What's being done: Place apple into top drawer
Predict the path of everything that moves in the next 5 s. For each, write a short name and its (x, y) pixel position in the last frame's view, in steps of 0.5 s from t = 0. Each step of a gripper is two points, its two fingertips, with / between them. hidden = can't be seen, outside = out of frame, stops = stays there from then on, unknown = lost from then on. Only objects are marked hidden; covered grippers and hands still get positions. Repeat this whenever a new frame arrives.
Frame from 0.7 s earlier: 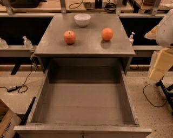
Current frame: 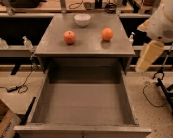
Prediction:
robot gripper with tan fingers: (138, 71)/(138, 28) (131, 65)/(131, 26) (118, 59)/(119, 22) (101, 52)/(103, 19) (86, 47)/(88, 17) (78, 44)/(80, 17) (77, 46)/(82, 20) (70, 45)/(77, 21) (65, 44)/(75, 23) (63, 43)/(74, 26) (62, 42)/(70, 29)

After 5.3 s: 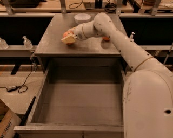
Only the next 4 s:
red apple: (69, 38) (73, 40) (76, 47) (77, 58) (78, 78) (78, 81) (77, 89) (78, 97) (79, 105)
robot gripper with tan fingers: (62, 40)/(67, 31) (67, 43)/(70, 33) (70, 53)/(71, 41) (72, 66)/(72, 52) (73, 86)/(72, 73) (73, 89)/(72, 75) (72, 97)/(71, 83) (73, 105)/(72, 91) (74, 113)/(74, 99)

